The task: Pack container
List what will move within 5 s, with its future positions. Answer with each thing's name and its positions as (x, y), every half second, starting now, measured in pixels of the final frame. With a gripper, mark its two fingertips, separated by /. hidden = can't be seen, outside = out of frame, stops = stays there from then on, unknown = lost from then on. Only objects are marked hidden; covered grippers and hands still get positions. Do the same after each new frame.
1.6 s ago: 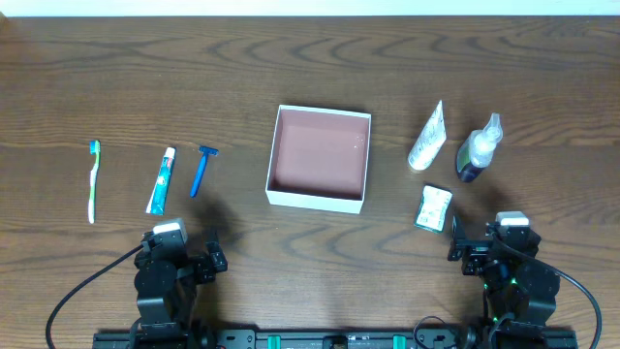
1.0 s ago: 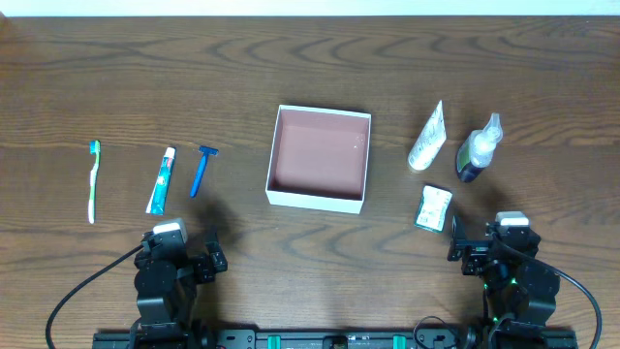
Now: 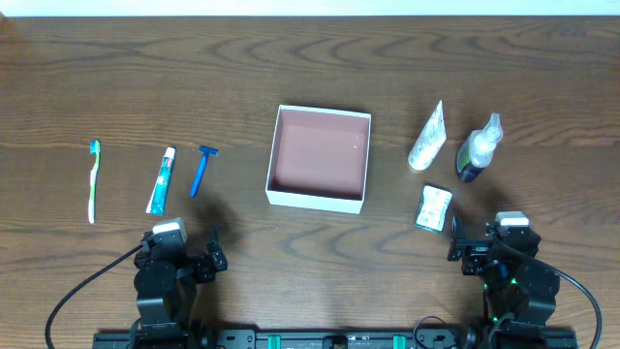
green and white toothbrush: (94, 181) hidden hidden (94, 181) (94, 181) (94, 181) (94, 181) (94, 181) (96, 181) (106, 181) (149, 169)
robot's left gripper: (170, 235)/(217, 227) (168, 231)/(215, 222) (133, 189)/(188, 173) (85, 152)/(140, 137) (58, 166)/(106, 145) (66, 169)/(111, 158) (86, 167)/(111, 161) (84, 174)/(108, 166) (90, 174)/(106, 168) (113, 168)/(114, 167) (123, 155)/(124, 154)

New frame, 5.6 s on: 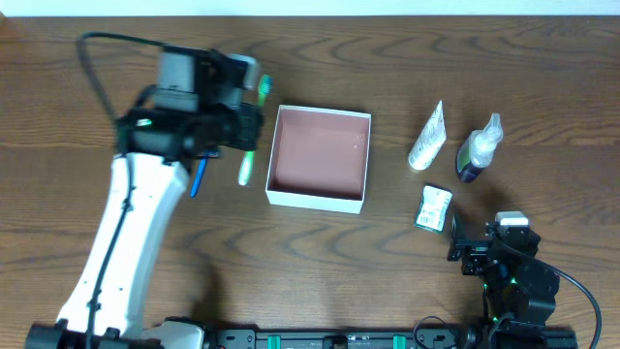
green and white toothbrush: (254, 131) (291, 153) (289, 157) stops
teal toothpaste tube: hidden (162, 181) (162, 181) hidden (162, 181) (163, 182) (164, 183) (166, 183) (176, 168) (186, 153) (272, 139)
robot's left gripper: (262, 120)/(264, 121) (297, 138)/(298, 138) (289, 149)/(298, 150) (287, 151)/(300, 152) (145, 141)/(187, 133) (152, 162)/(186, 157) (159, 174)/(182, 172) (167, 177)/(174, 177) (171, 179)/(172, 179) (187, 145)/(188, 145) (281, 134)/(282, 134)

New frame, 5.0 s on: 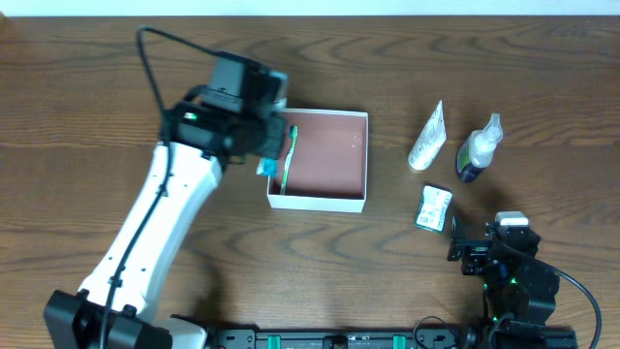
teal toothpaste tube: (272, 139) (309, 144) (307, 161) stops
blue razor: hidden hidden (201, 170) (201, 170) (201, 170) (201, 170) (201, 170) (202, 171) (211, 152) (282, 124) (300, 138)
robot's left gripper: (281, 134)/(282, 134) (315, 146)/(316, 146) (310, 156)/(316, 157) (280, 132)/(302, 137) (164, 145)/(198, 142) (187, 171)/(212, 168) (195, 175)/(209, 173) (199, 177)/(207, 176) (207, 170)/(209, 169) (293, 122)/(294, 122) (302, 147)/(303, 147)

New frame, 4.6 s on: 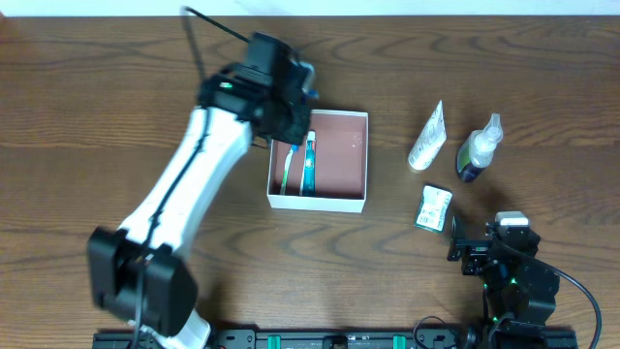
blue razor: (302, 121) (300, 143) (300, 154) stops
robot's left gripper: (304, 130)/(306, 131) (302, 152)/(303, 152) (294, 157)/(308, 157) (201, 143)/(225, 139) (92, 208)/(153, 180) stops
robot's right gripper: (457, 218)/(509, 217) (457, 218)/(509, 217) (457, 218)/(509, 217) (457, 218)/(509, 217) (458, 218)/(509, 217) (443, 205)/(490, 197) (429, 212)/(466, 219) (422, 179)/(459, 189) (415, 208)/(461, 220) (418, 202)/(463, 217) (419, 200)/(459, 214)

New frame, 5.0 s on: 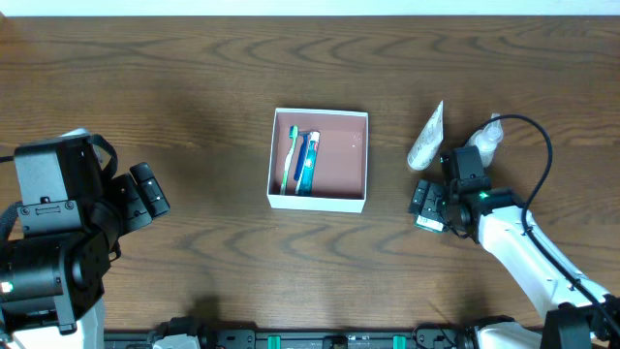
green and white soap packet: (433, 208) (434, 209) (435, 215) (398, 210) (343, 167) (308, 154) (291, 167) (287, 171) stops
robot's right gripper: (419, 200)/(459, 214) (423, 207)/(452, 216) (432, 221)/(449, 226) (386, 216)/(404, 216) (330, 158)/(349, 157) (295, 159)/(312, 160) (282, 158)/(305, 159) (315, 117)/(346, 118) (402, 124)/(437, 130) (413, 118)/(452, 122) (433, 117)/(467, 118)

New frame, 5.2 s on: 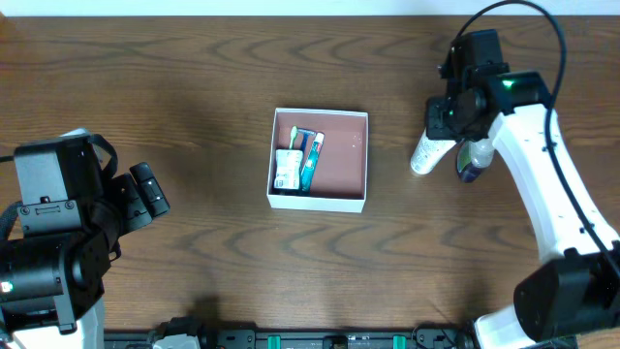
white lotion tube: (435, 143) (422, 141) (381, 124) (369, 124) (360, 123) (352, 119) (347, 116) stops
robot's right gripper: (432, 126)/(450, 126) (440, 125)/(440, 125) (375, 122)/(375, 122) (359, 117)/(359, 117) (350, 112)/(376, 111) (407, 93)/(446, 96) (502, 115)/(539, 135) (480, 128)/(516, 146) (475, 135)/(507, 149) (472, 139)/(496, 150) (472, 144)/(490, 152)

